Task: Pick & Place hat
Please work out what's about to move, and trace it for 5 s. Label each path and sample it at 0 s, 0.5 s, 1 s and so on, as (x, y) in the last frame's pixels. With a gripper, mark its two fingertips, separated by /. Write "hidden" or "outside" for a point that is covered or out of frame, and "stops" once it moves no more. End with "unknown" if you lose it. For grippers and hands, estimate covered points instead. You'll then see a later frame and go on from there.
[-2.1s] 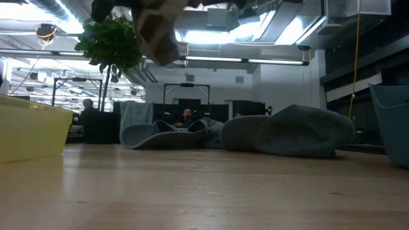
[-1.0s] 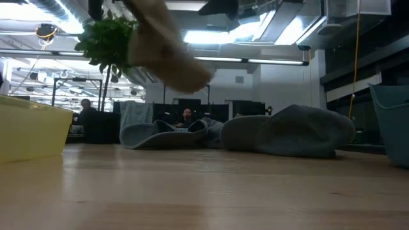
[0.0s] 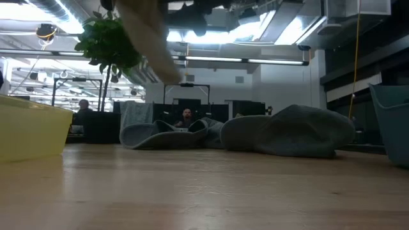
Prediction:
tan baseball cap: (147, 29) (144, 30) (141, 31) (147, 36) (160, 49) (166, 57) (162, 52) (152, 50) (136, 49) (133, 42) (136, 33)
robot's left gripper: outside outside outside outside (155, 4)/(155, 8) (149, 29)/(153, 29) (157, 35)/(159, 29) (158, 30)/(158, 30) (143, 19)/(142, 19) (139, 7)/(139, 7) outside
robot's right gripper: (156, 1)/(161, 21) outside/(156, 11) outside/(156, 10) (155, 4)/(155, 4) (170, 35)/(170, 35) (180, 42)/(180, 42) (174, 34)/(174, 34) (170, 31)/(171, 32) (163, 23)/(169, 33) (156, 11)/(167, 29) outside/(161, 23)

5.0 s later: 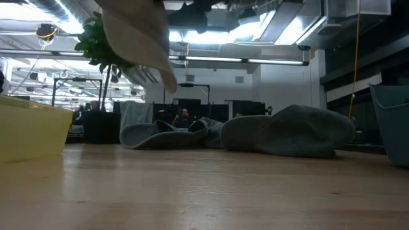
tan baseball cap: (136, 33) (139, 33) (141, 34) (166, 30) (207, 24) (247, 19) (301, 8) (336, 0) hidden hidden hidden
robot's left gripper: outside outside outside (151, 2)/(150, 3) (146, 7)/(140, 9) (145, 10)/(140, 14) (146, 6)/(142, 9) stops
robot's right gripper: outside/(161, 23) outside/(157, 12) (154, 1)/(155, 6) (158, 10)/(158, 10) outside outside outside outside outside outside outside

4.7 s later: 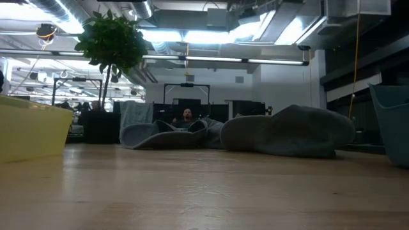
tan baseball cap: hidden hidden hidden (408, 56) (408, 65) (408, 69) stops
robot's left gripper: (146, 6)/(143, 7) (146, 6)/(143, 7) (147, 6)/(143, 7) (147, 6)/(143, 7) (147, 6)/(143, 8) (147, 6)/(143, 8) (147, 7)/(143, 8) (146, 10)/(142, 11) (145, 13)/(141, 13) (144, 16)/(141, 16) (144, 17)/(141, 15)
robot's right gripper: outside outside outside outside outside outside (282, 29)/(297, 34) (258, 66)/(272, 67) (252, 92)/(266, 96) (249, 94)/(263, 98) (244, 112)/(258, 115)

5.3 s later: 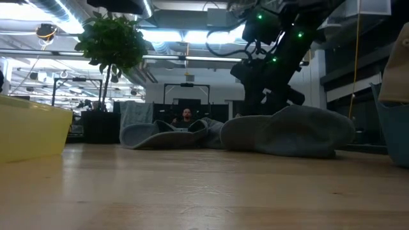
tan baseball cap: (254, 129) (254, 129) (253, 129) (250, 112) (245, 85) (241, 58) (217, 50) (194, 40) (181, 23) (176, 13) (177, 7)
gray baseball cap: (289, 132) (288, 131) (287, 131) (278, 131) (265, 132) (252, 132) stops
gray cap with dark lining: (170, 135) (169, 135) (169, 135) (161, 135) (149, 134) (137, 134) stops
robot's left gripper: (143, 19)/(140, 18) (141, 23)/(138, 21) (140, 26)/(136, 25) (139, 27)/(135, 26) (137, 31)/(132, 31) (140, 33)/(136, 33) (146, 35)/(142, 36) (153, 24)/(151, 24) (147, 26)/(150, 28) (152, 29)/(156, 34) (162, 20)/(165, 22)
robot's right gripper: (245, 118)/(259, 121) (258, 124)/(272, 125) (264, 123)/(265, 123) (240, 103)/(240, 103) (230, 54)/(230, 54) (229, 27)/(230, 27) (216, 9)/(217, 9) outside outside outside outside

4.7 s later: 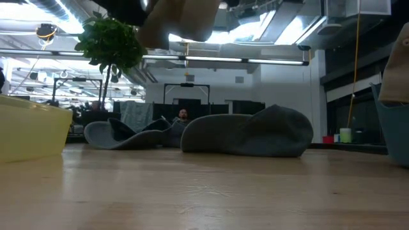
tan baseball cap: (178, 10) (177, 5) (176, 4) (151, 23) (89, 24) (137, 28) (146, 46) (151, 49) (160, 41) (166, 44) (170, 49)
robot's left gripper: (154, 30)/(158, 34) (163, 19)/(165, 20) (164, 19)/(164, 20) (153, 8)/(152, 8) outside outside (144, 12)/(144, 10) (163, 13)/(163, 11) (169, 2)/(169, 0) (164, 11)/(164, 6) (151, 23)/(150, 14)
robot's right gripper: outside outside outside outside outside/(216, 5) outside/(191, 12) (173, 12)/(180, 23) (171, 12)/(178, 21) (171, 12)/(177, 21) (179, 24)/(179, 24) (181, 28)/(181, 29)

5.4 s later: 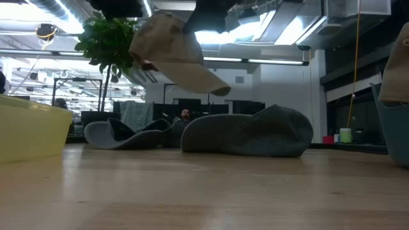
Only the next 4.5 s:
tan baseball cap: (174, 53) (157, 34) (162, 31) (161, 40) (158, 50) (155, 54) (136, 61) (131, 64) (127, 60) (125, 53)
robot's left gripper: (143, 21)/(141, 16) (151, 26)/(148, 21) (174, 25)/(172, 20) (149, 18)/(146, 12) (144, 9)/outside (152, 30)/(151, 22) (151, 24)/(150, 24) (143, 29)/(143, 29) (140, 25)/(140, 25) (143, 11)/(143, 11)
robot's right gripper: (184, 32)/(184, 32) (168, 4)/(168, 4) (168, 3)/(168, 4) (169, 5)/(169, 5) (172, 22)/(173, 22) (170, 26)/(170, 27) (170, 25)/(171, 28) (162, 28)/(171, 39) (155, 17)/(164, 30) (144, 19)/(154, 32)

